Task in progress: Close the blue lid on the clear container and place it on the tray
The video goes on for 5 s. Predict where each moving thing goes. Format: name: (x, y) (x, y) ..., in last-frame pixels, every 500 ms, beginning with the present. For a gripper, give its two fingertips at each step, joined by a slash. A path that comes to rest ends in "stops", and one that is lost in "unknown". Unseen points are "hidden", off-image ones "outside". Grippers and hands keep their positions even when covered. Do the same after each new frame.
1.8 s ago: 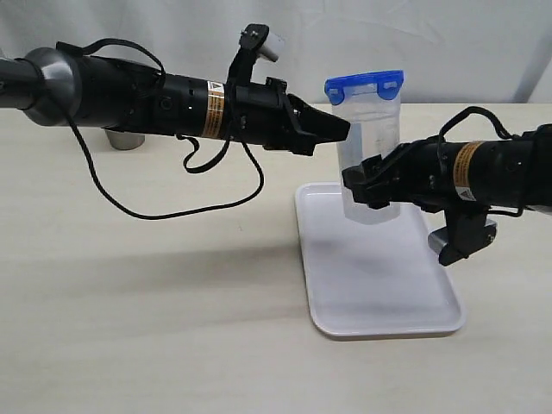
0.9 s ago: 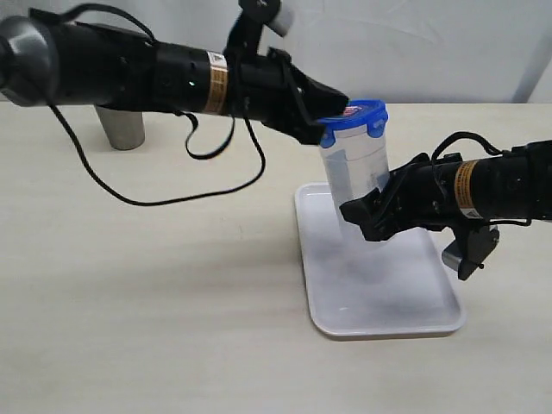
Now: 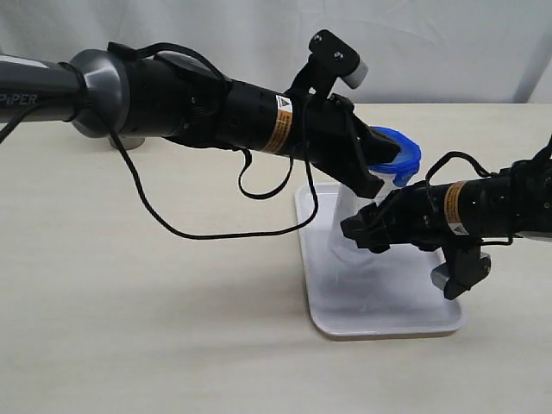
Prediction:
clear container with blue lid: (374, 197) (374, 197) (374, 196) (372, 196) (371, 196) (372, 196) (373, 197) (373, 197) (374, 197) (375, 190) (377, 179)
robot's left gripper: (394, 162)/(395, 164) (391, 163)/(393, 165) (374, 164)/(376, 165) (369, 160)/(371, 161) (369, 160)/(371, 161) (369, 160)/(371, 161) (372, 162)/(374, 163) (377, 168)/(379, 170) (378, 168)/(380, 170) (378, 169)/(380, 170) (371, 191)/(373, 192)
robot's right gripper: (379, 205)/(342, 222) (381, 205)/(343, 222) (382, 206)/(344, 223) (381, 206)/(343, 223) (381, 206)/(343, 222) (381, 206)/(343, 222) (383, 206)/(345, 223) (383, 206)/(345, 224) (384, 206)/(345, 222) (387, 207)/(347, 224) (411, 198)/(355, 223)

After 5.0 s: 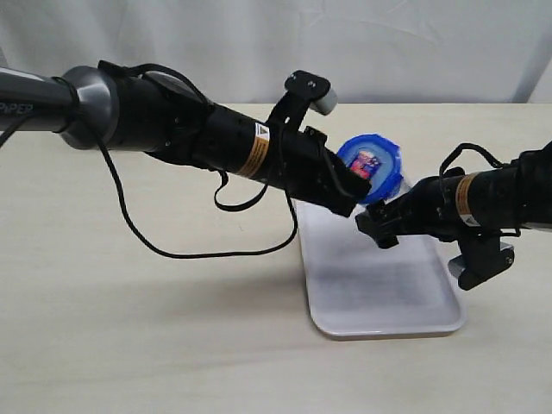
clear container with blue lid: (377, 179) (359, 195) (359, 195) (359, 195) (359, 195) (359, 195) (359, 195) (359, 198) (365, 207) (371, 206) (363, 184)
robot's left gripper: (371, 191)/(373, 192) (354, 205)/(355, 206) (321, 161)/(323, 163) (326, 150)/(328, 151) (277, 116)/(279, 117) (256, 109)/(258, 110) (218, 129)/(219, 131) (215, 125)/(217, 126) (213, 124)/(214, 126) (212, 122)/(213, 123) (278, 34)/(280, 35)
robot's right gripper: (411, 198)/(355, 223) (407, 193)/(349, 218) (383, 126)/(405, 45) (368, 110)/(425, 45) (476, 147)/outside (415, 195)/(431, 126) (361, 224)/(370, 155) (364, 233)/(362, 167) (362, 233)/(360, 188) (353, 210)/(368, 166) (323, 162)/(360, 122)

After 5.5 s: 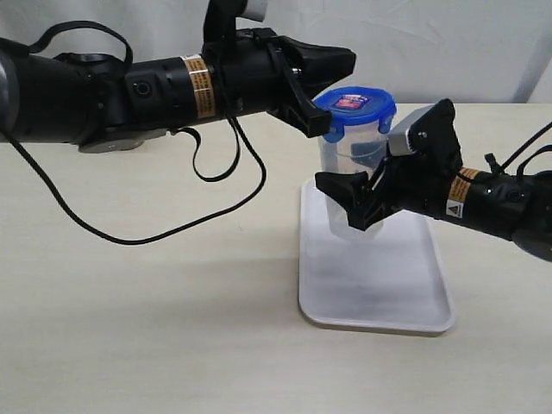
clear container with blue lid: (355, 160) (396, 170) (376, 201) (371, 201) (369, 196) (367, 197) stops
robot's left gripper: (357, 61)/(359, 62) (367, 104)/(369, 106) (369, 112)/(371, 114) (379, 148)/(381, 150) (392, 152)/(394, 153) (385, 152)/(387, 154) (380, 151)/(382, 153) (378, 148)/(380, 150) (378, 148)/(380, 150) (371, 126)/(373, 128) (252, 23)/(255, 25)
robot's right gripper: (317, 177)/(350, 151) (362, 197)/(389, 172) (345, 224)/(361, 189) (336, 225)/(352, 187) (330, 209)/(351, 182) (328, 202)/(352, 173) (337, 212)/(364, 179) (361, 212)/(395, 177) (408, 197)/(417, 188) (427, 179)/(430, 177) (493, 115)/(497, 112)

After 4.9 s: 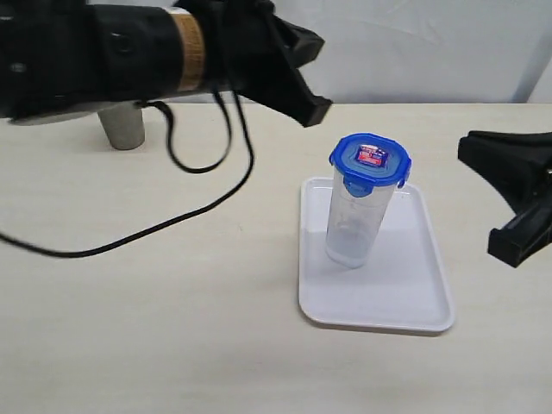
robot's left gripper: (320, 42)/(323, 44) outside outside outside outside outside stops
robot's right gripper: (458, 143)/(462, 140) outside outside outside outside outside outside outside outside outside outside

